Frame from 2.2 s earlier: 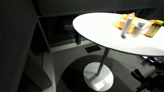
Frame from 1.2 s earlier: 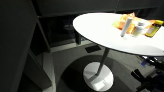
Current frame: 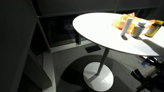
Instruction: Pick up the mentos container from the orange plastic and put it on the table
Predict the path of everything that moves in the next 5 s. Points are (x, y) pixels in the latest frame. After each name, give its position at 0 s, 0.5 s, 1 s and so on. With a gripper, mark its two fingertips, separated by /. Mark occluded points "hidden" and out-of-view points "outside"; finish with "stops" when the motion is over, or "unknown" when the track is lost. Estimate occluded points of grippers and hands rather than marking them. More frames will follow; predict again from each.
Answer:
gripper: outside outside outside (151, 3)/(150, 6) (143, 11)/(144, 14) (137, 15)/(140, 18) (136, 16)/(138, 19) (133, 18)/(136, 21) (129, 18)/(133, 22) (126, 20)/(130, 24) (125, 22)/(128, 26)

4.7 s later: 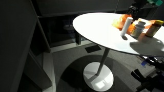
blue and white mentos container: hidden hidden (133, 20) (140, 14) (141, 9) (139, 9) (131, 10) (123, 12) (120, 13) (119, 17) (117, 23)
slim white bottle: (126, 27) (126, 27) (126, 27) (126, 27) (126, 27) (126, 27) (126, 27) (125, 27) (124, 27) (121, 32) (122, 33)
gripper: (126, 20)/(130, 25) (126, 23)/(128, 25) (132, 18)/(134, 20) (142, 12)/(144, 14) (142, 6)/(144, 7) (140, 7)/(143, 8) (132, 8)/(135, 10) (123, 10)/(128, 12) (120, 11)/(125, 14) (119, 15)/(124, 18) (117, 21)/(122, 24)

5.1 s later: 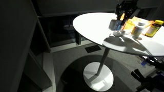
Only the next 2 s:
blue and white mentos container: (117, 25) (114, 29) (110, 33) stops
gripper: (117, 23)/(122, 26) (116, 26)/(121, 29) (115, 26)/(124, 30) (118, 19)/(126, 23) (128, 12)/(133, 15)

